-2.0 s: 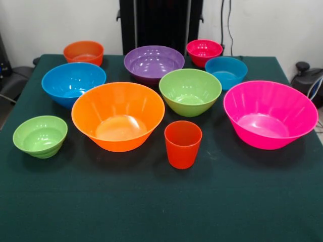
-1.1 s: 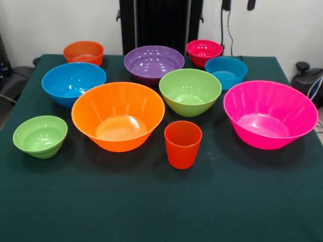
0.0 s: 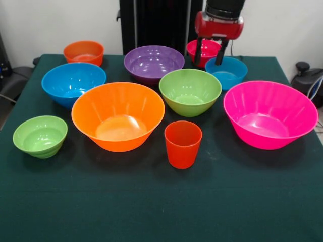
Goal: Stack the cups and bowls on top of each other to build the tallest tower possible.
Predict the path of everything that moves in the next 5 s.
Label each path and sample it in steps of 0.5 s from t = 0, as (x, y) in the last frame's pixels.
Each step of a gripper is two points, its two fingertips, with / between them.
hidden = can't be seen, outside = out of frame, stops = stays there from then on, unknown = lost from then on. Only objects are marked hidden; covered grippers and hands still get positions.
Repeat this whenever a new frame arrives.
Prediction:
robot gripper: (196, 64)/(218, 65) (194, 74)/(214, 77) (194, 83)/(213, 86) (192, 90)/(212, 94) (195, 89)/(217, 93) (201, 80)/(225, 86) (205, 76)/(232, 82) (207, 91)/(236, 97) (210, 109)/(240, 115) (206, 120)/(236, 126) (194, 129)/(223, 132)

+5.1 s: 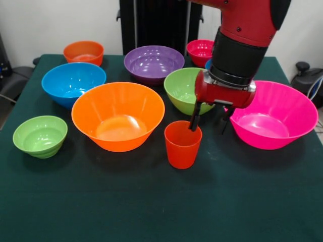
red-orange plastic cup: (183, 144) (183, 144) (183, 144) (183, 144) (183, 144) (183, 144) (186, 149) (190, 165) (191, 168) (188, 164) (183, 160)
robot gripper: (192, 131)/(220, 134) (186, 132)/(213, 135) (185, 135)/(212, 138) (186, 139)/(213, 142) (187, 142)/(214, 144) (190, 144)/(214, 146) (196, 144)/(207, 145) (198, 144)/(205, 145) (195, 144)/(203, 145) (193, 143)/(201, 144) (190, 140)/(200, 141)

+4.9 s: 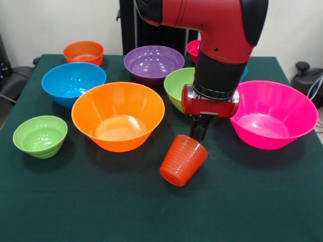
red-orange plastic cup: (184, 160) (180, 162) (172, 159) (169, 157) (171, 158) (173, 159) (174, 159) (173, 160) (171, 161) stops
robot gripper: (191, 141)/(199, 142) (187, 139)/(202, 140) (189, 138)/(215, 140) (200, 138)/(226, 139) (206, 138)/(231, 140) (200, 137)/(224, 139) (190, 139)/(215, 141) (178, 141)/(201, 143) (168, 143)/(189, 145) (168, 143)/(188, 145) (170, 145)/(190, 147)

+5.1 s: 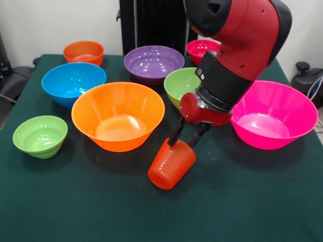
red-orange plastic cup: (172, 163) (172, 163) (172, 163) (169, 164) (166, 160) (165, 154) (163, 160) (174, 170) (193, 173) (222, 173) (248, 174)
robot gripper: (171, 145)/(190, 147) (172, 147)/(191, 148) (169, 151)/(190, 149) (170, 153)/(187, 152) (167, 155)/(179, 154) (161, 157)/(170, 156) (157, 165)/(167, 165) (154, 174)/(165, 175) (171, 179)/(181, 179) (199, 182)/(209, 181) (224, 185)/(234, 183)

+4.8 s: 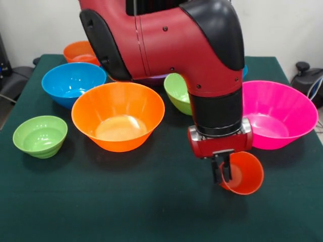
red-orange plastic cup: (241, 173) (264, 177) (270, 177) (273, 174) (287, 169) (294, 168) (288, 172) (284, 175) (282, 176) (279, 178) (272, 181)
robot gripper: (218, 184)/(228, 181) (239, 189)/(249, 186) (245, 191)/(255, 187) (247, 191)/(259, 187) (260, 188)/(273, 183) (268, 187)/(280, 181) (268, 190)/(280, 183) (268, 192)/(278, 183) (267, 192)/(278, 184) (265, 193)/(275, 185) (260, 195)/(269, 186)

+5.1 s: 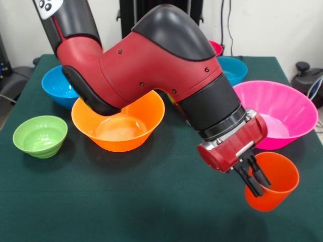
red-orange plastic cup: (272, 181) (264, 184) (264, 185) (261, 186) (232, 195) (197, 197) (169, 183) (154, 163) (149, 156) stops
robot gripper: (259, 196)/(269, 187) (253, 198)/(262, 189) (253, 199)/(262, 190) (253, 199)/(262, 189) (245, 207)/(267, 184) (245, 207)/(267, 184) (245, 207)/(267, 184) (249, 210)/(271, 188) (243, 209)/(261, 188) (221, 206)/(239, 186) (198, 212)/(218, 193)

